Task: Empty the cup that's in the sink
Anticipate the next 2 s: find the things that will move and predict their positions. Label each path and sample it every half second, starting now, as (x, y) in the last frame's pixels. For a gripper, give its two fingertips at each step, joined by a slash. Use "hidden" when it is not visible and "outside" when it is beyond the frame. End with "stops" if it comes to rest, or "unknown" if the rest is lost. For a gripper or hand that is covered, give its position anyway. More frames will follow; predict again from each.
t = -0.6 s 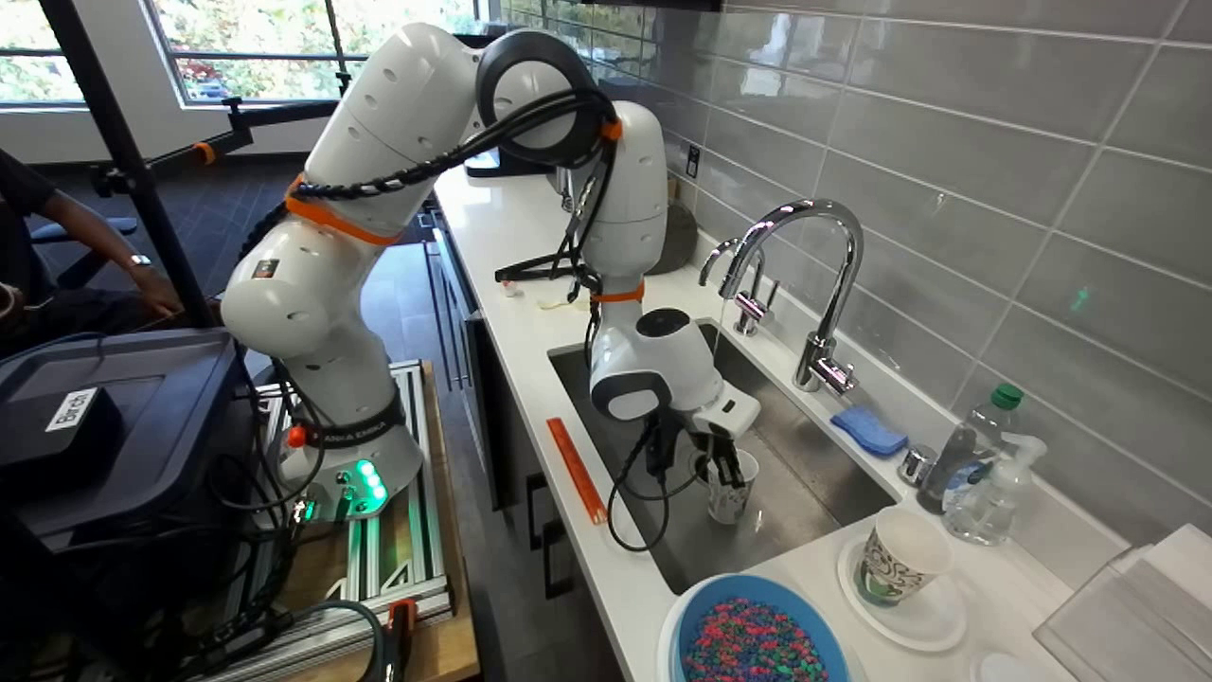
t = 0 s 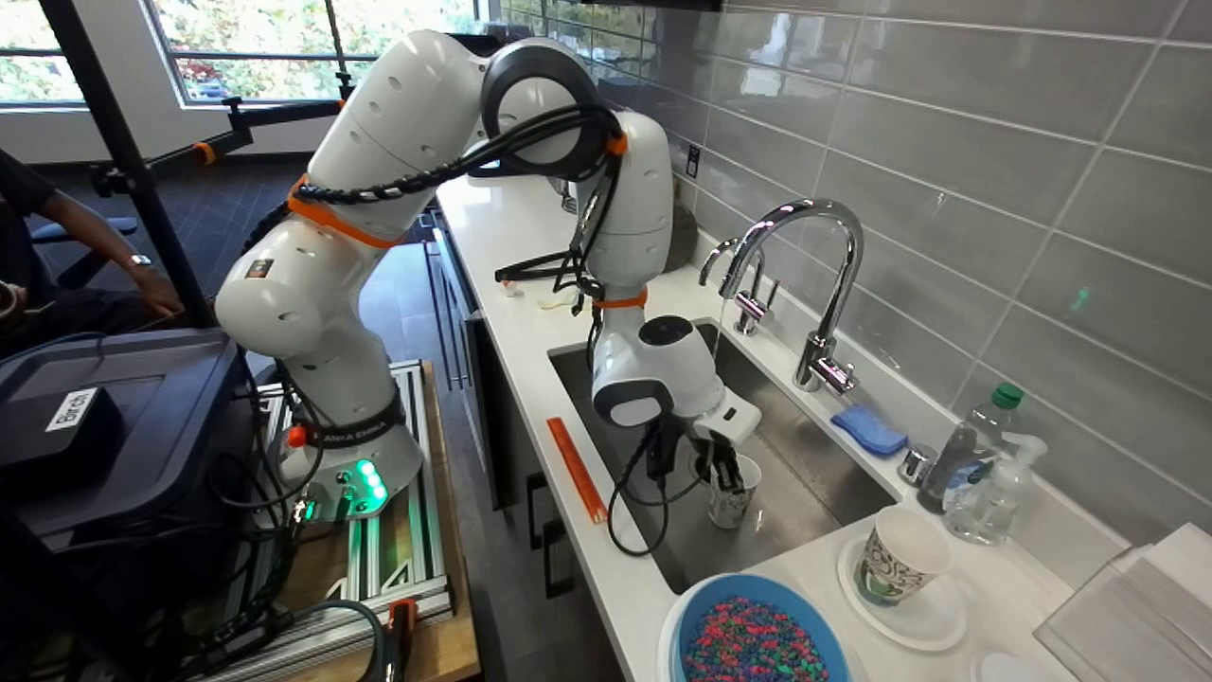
gripper: (737, 489)/(736, 481) (740, 499)/(733, 469) (749, 498)/(739, 457) (761, 487)/(747, 448) (768, 469)/(749, 432)

